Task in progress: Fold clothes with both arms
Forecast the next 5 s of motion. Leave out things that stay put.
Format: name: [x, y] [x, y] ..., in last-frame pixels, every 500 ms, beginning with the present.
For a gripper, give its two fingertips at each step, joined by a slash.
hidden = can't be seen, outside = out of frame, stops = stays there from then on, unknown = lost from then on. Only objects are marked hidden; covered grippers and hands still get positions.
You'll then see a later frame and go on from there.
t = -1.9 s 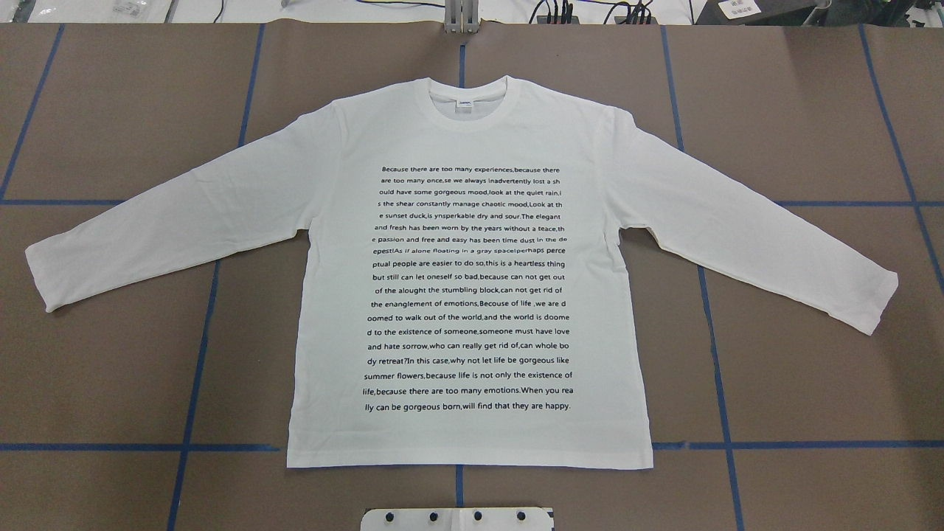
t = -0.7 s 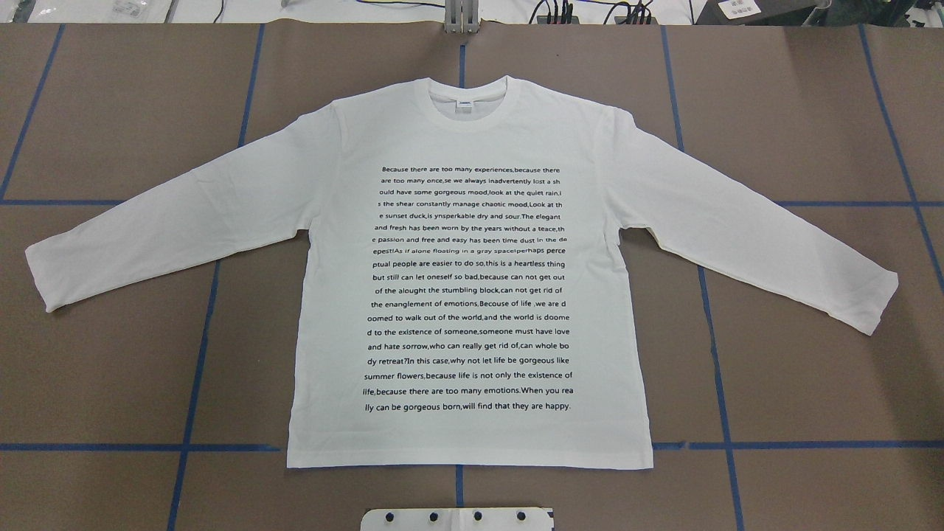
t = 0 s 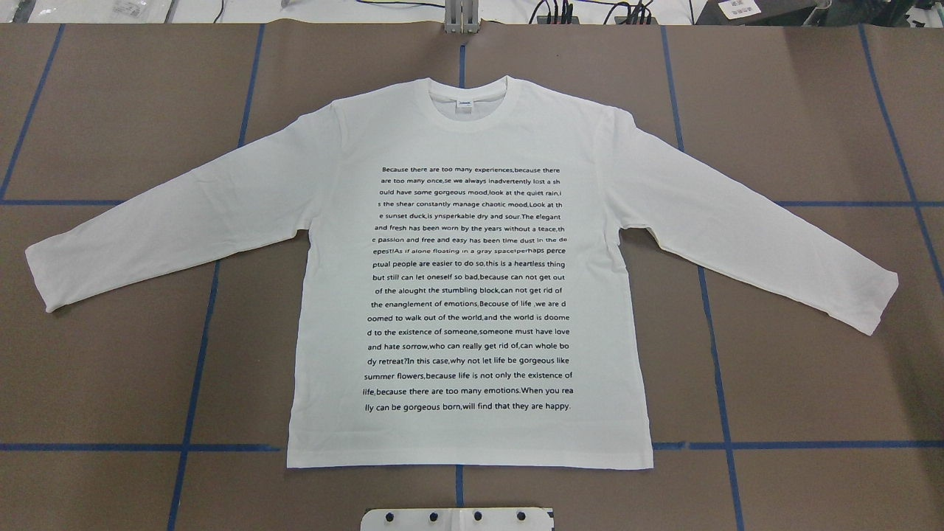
robot's right gripper: outside [907, 261]/outside [890, 278]/[934, 274] [872, 272]/[908, 268] [869, 271]/[899, 267] [870, 273]/[898, 270] [871, 276]/[899, 273] [875, 274]/[879, 274] [877, 250]/[878, 250] [845, 174]/[846, 174] [737, 84]/[739, 84]

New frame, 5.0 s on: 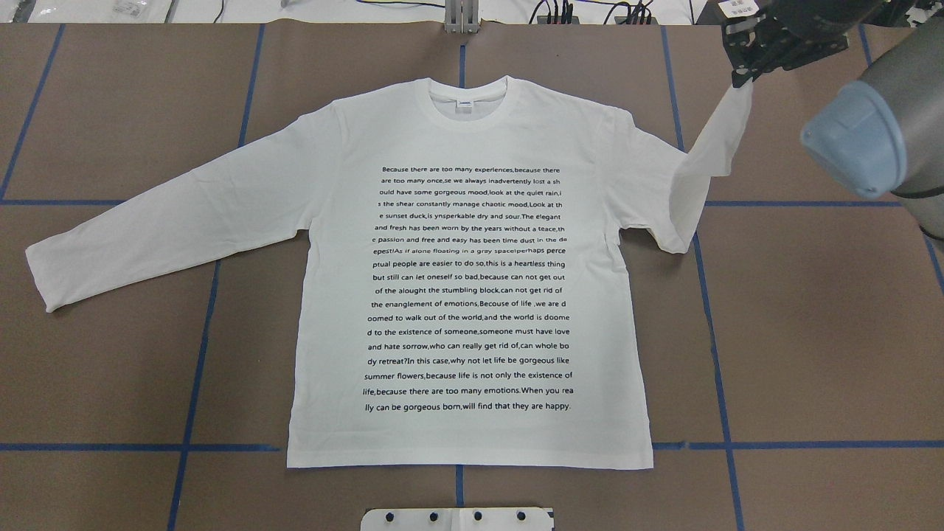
white long-sleeved printed shirt: [448, 258] [437, 262] [432, 267] stops
robot's left gripper: outside outside outside outside outside outside outside outside outside/[31, 240] [2, 272]/[37, 307] [18, 288]/[48, 322]
robot's right gripper: [732, 81]/[733, 82] [561, 35]/[562, 35] [415, 88]/[417, 88] [358, 121]/[359, 121] [326, 112]/[353, 117] [317, 65]/[378, 80] [435, 27]/[498, 35] [603, 27]/[663, 26] [757, 64]/[816, 58] [801, 91]/[860, 85] [806, 97]/[865, 91]

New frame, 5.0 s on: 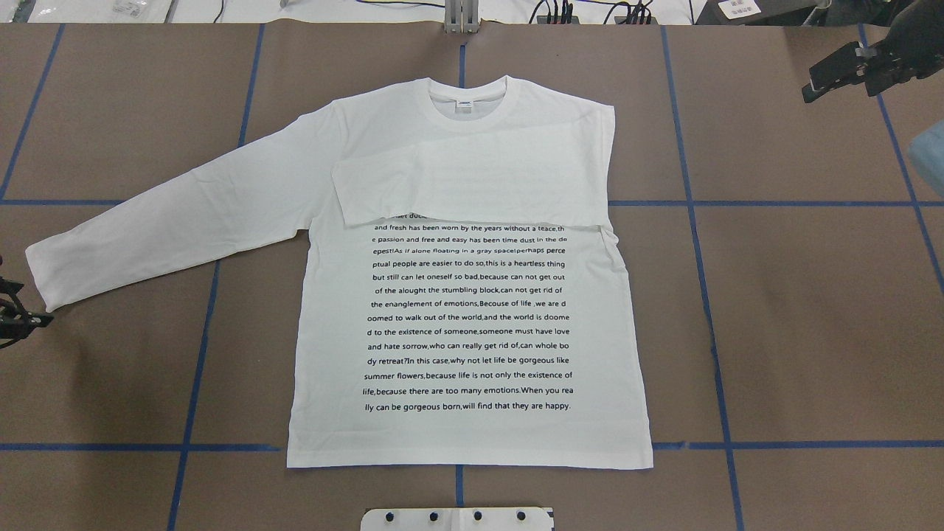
white long-sleeved printed shirt: [429, 270] [429, 270] [429, 270] [430, 270] [434, 270] [446, 269] [455, 270] [464, 275] stops
robot's left gripper: [19, 288]/[49, 322] [33, 296]/[55, 321] [39, 298]/[57, 319] [53, 306]/[53, 306] [61, 255]/[62, 255] [96, 99]/[96, 99] [226, 25]/[226, 25] [430, 82]/[431, 82] [526, 121]/[526, 121] [560, 193]/[567, 196] [534, 203]/[579, 220]
robot's right gripper: [806, 97]/[865, 91] [806, 98]/[865, 92] [806, 98]/[865, 91] [806, 98]/[865, 91] [805, 98]/[864, 92] [806, 100]/[865, 94] [810, 105]/[868, 99] [814, 110]/[873, 104] [819, 114]/[877, 109] stops

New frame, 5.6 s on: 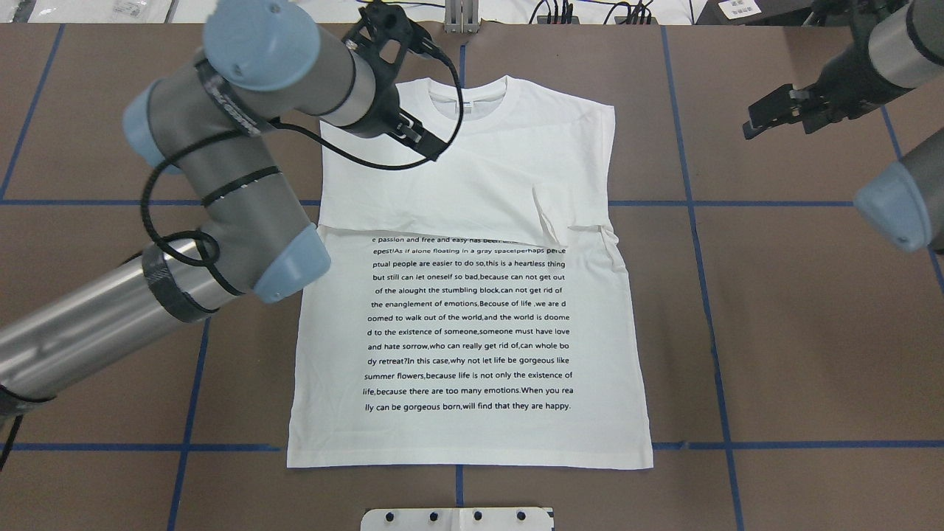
robot's left gripper: [391, 116]/[438, 149] [278, 76]/[318, 125] [258, 78]/[298, 129] [254, 81]/[296, 130] [250, 84]/[292, 133] [249, 86]/[291, 134] [244, 93]/[287, 140] [212, 124]/[264, 157] [215, 237]/[271, 259] [272, 381]/[332, 390] [282, 449]/[337, 451]
robot's right gripper: [745, 135]/[801, 130] [631, 162]/[688, 160] [537, 184]/[591, 181] [527, 218]/[579, 211] [537, 234]/[588, 223] [569, 225]/[619, 208] [633, 212]/[685, 193] [642, 206]/[703, 196] [650, 251]/[715, 261] [637, 350]/[702, 362] [623, 407]/[686, 418]

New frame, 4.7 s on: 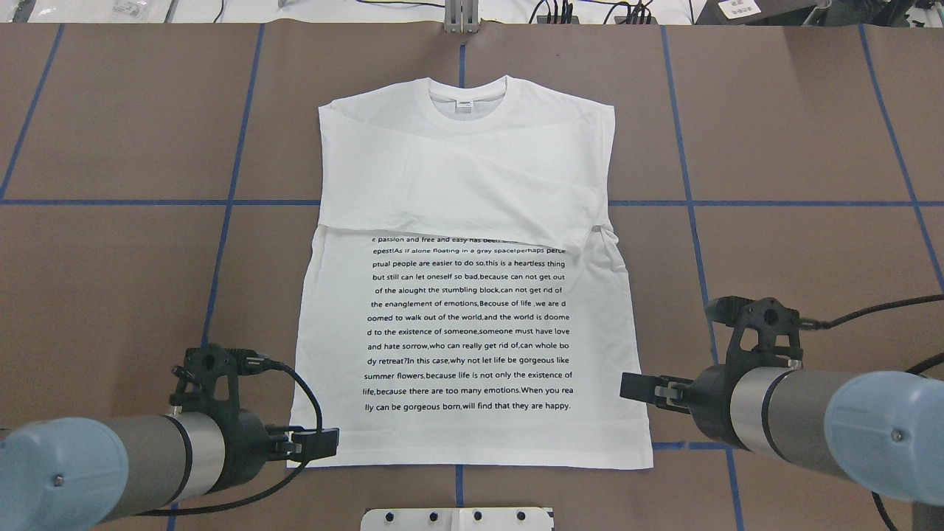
robot's left gripper: [278, 428]/[337, 432] [287, 456]/[337, 457] [291, 459]/[332, 460] [282, 459]/[321, 460] [290, 460]/[314, 460] [294, 459]/[307, 459] [301, 459]/[303, 459] [313, 452]/[315, 452] [317, 438]/[319, 438] stops
robot's right gripper: [628, 383]/[692, 395] [622, 416]/[685, 427] [621, 420]/[683, 430] [620, 421]/[683, 431] [620, 422]/[683, 432] [621, 423]/[683, 433] [621, 426]/[683, 435] [628, 429]/[684, 437] [639, 442]/[675, 448] [648, 445]/[676, 449] [633, 451]/[661, 455]

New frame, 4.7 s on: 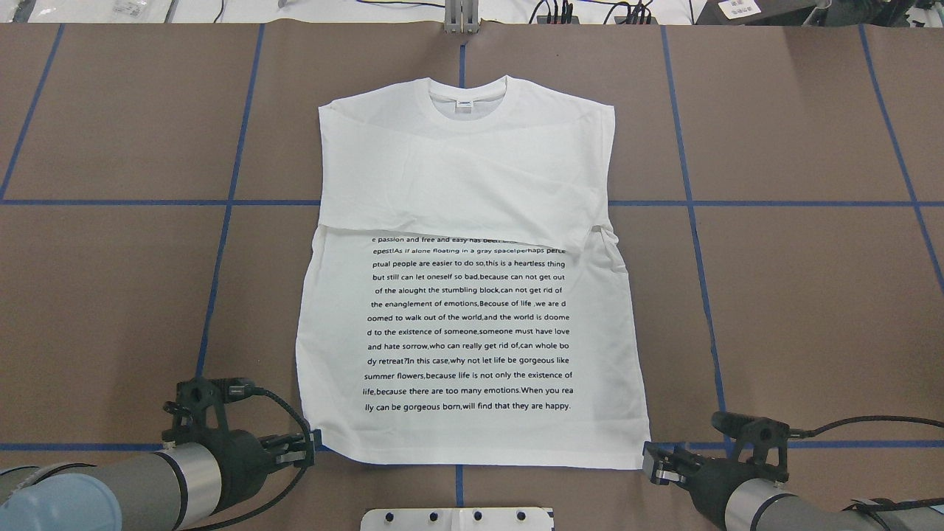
white long-sleeved printed shirt: [469, 280] [469, 280] [469, 280] [469, 280] [474, 290] [480, 302] [477, 279] [475, 249] [470, 230] [469, 225] [468, 223]
robot's left gripper: [319, 435]/[320, 435] [319, 435]/[320, 435] [318, 435]/[320, 435] [319, 435]/[321, 435] [319, 438]/[320, 438] [270, 469]/[272, 469] [295, 362]/[297, 363] [303, 195]/[305, 195] [311, 132]/[312, 132] [323, 126]/[325, 126] [320, 132]/[322, 132]
robot's right gripper: [645, 448]/[673, 452] [626, 453]/[654, 456] [625, 453]/[650, 457] [636, 454]/[640, 454] [647, 459]/[649, 460] [703, 471]/[705, 471] [695, 352]/[697, 353] [675, 209]/[678, 209] [631, 143]/[633, 143] [592, 118]/[593, 118] [600, 118]/[601, 118]

